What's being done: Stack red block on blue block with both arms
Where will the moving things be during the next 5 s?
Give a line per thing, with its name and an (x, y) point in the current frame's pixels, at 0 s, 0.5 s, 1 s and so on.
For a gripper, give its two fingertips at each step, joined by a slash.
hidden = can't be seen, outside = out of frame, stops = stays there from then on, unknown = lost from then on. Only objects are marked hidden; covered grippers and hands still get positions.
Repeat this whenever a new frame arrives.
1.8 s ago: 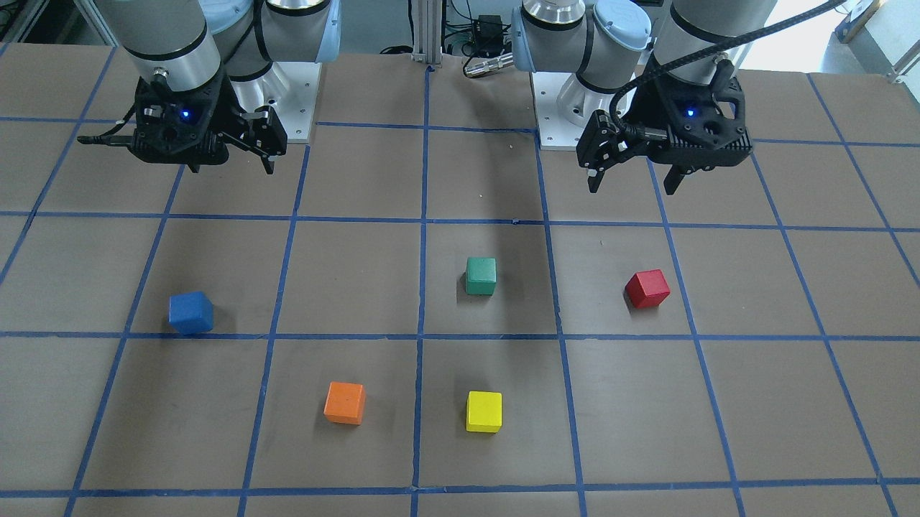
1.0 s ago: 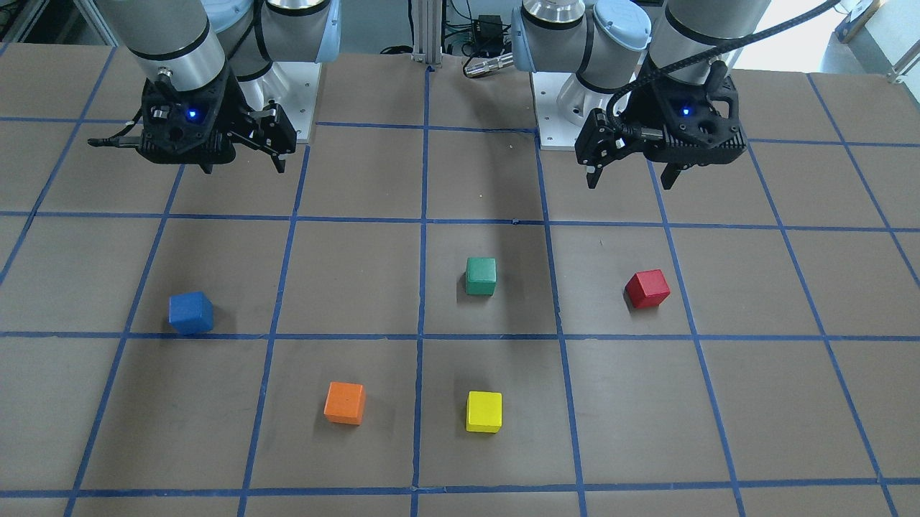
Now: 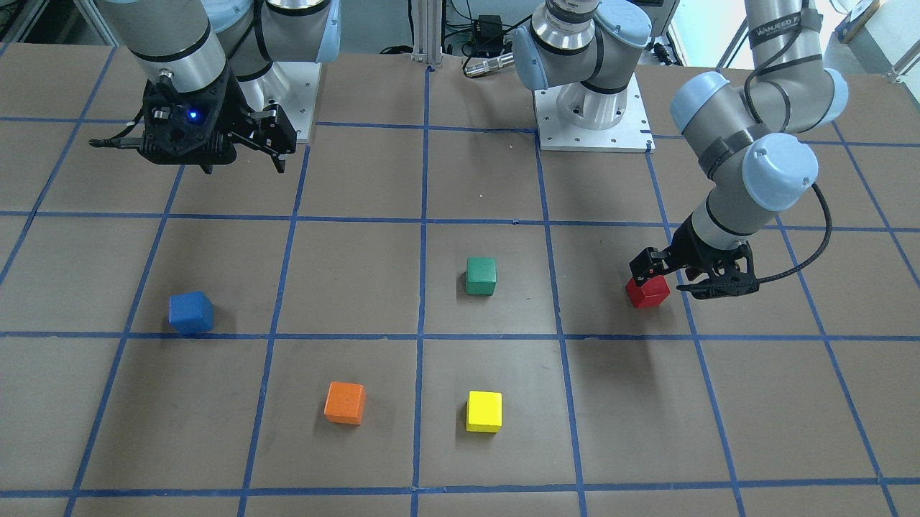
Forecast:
red block: (647, 289) (647, 289) (639, 290) (543, 307) (456, 321) (413, 326) (417, 325) (430, 328) stops
robot's left gripper: (686, 276)/(638, 282) (674, 296)/(637, 301) (659, 299)/(632, 302) (566, 325)/(534, 323) (458, 345)/(424, 341) (425, 347)/(391, 342) (432, 340)/(401, 336) (446, 344)/(414, 341) (471, 355)/(413, 352) (627, 310)/(554, 304) (730, 196)/(648, 189)
robot's right gripper: (281, 169)/(214, 170) (281, 169)/(216, 170) (283, 169)/(218, 170) (283, 169)/(218, 170) (284, 170)/(219, 171) (285, 170)/(220, 171) (286, 170)/(221, 171) (286, 170)/(221, 171) (283, 170)/(218, 170) (282, 174)/(218, 174) (279, 197)/(214, 195)

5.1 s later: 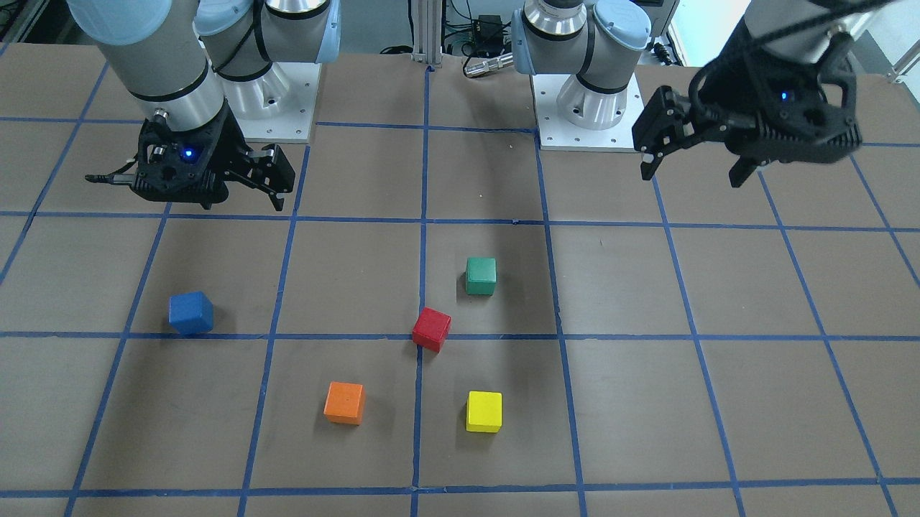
red block: (431, 329) (431, 329) (431, 329) (431, 329) (431, 329) (431, 329) (431, 329) (431, 329) (431, 329) (431, 329) (369, 311)
robot's left gripper: (728, 184)/(647, 178) (699, 158)/(625, 154) (688, 156)/(617, 152) (685, 157)/(614, 154) (685, 157)/(614, 153) (683, 156)/(613, 152) (681, 162)/(611, 158) (680, 170)/(610, 167) stops
robot's right gripper: (279, 203)/(214, 202) (291, 237)/(227, 233) (335, 269)/(274, 264) (390, 292)/(332, 283) (425, 302)/(371, 290) (439, 309)/(388, 295) (458, 317)/(409, 305) (458, 322)/(412, 310) (455, 330)/(424, 320) (449, 326)/(420, 316) (393, 307)/(360, 297)

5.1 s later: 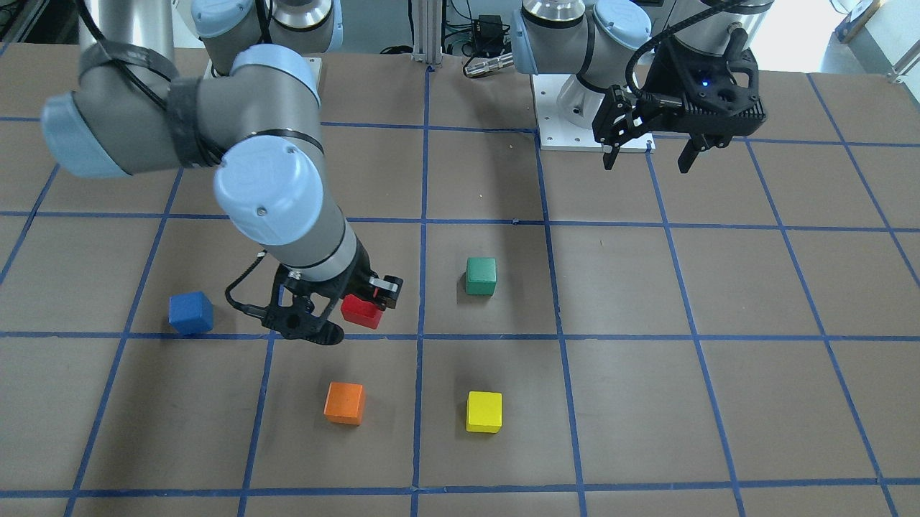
red block: (362, 309) (274, 285) (191, 264) (157, 280) (162, 288) (167, 295) (172, 303) stops
robot's right gripper: (382, 302)/(349, 292) (275, 255)/(237, 253) (210, 251)/(173, 255) (174, 266)/(138, 275) (171, 287)/(136, 296) (179, 295)/(146, 302) (186, 294)/(154, 301) (189, 295)/(156, 303) (189, 295)/(157, 302) (190, 293)/(158, 300) (194, 287)/(138, 299)

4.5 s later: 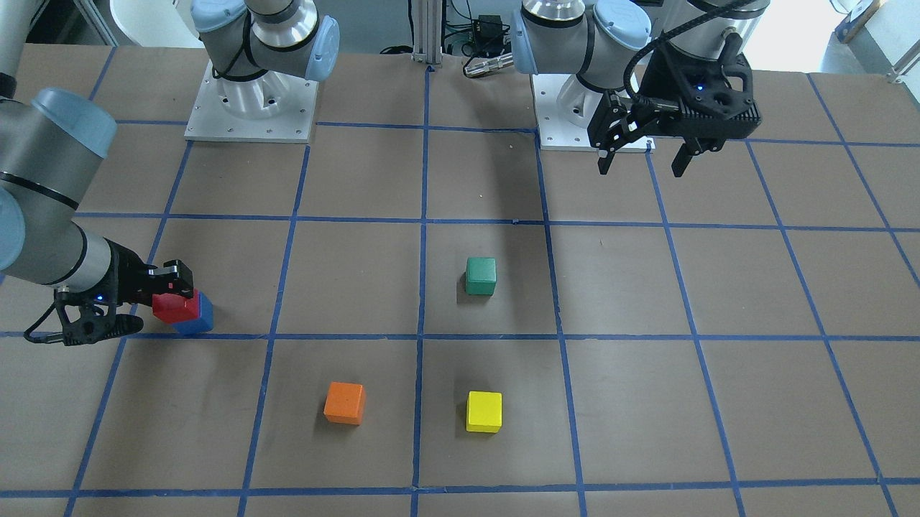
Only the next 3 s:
robot's right gripper: (190, 293)/(158, 300) (194, 287)/(138, 299) (175, 262)/(113, 272) (233, 224)/(165, 229) (270, 191)/(199, 189) (270, 188)/(202, 179) (272, 189)/(205, 180)

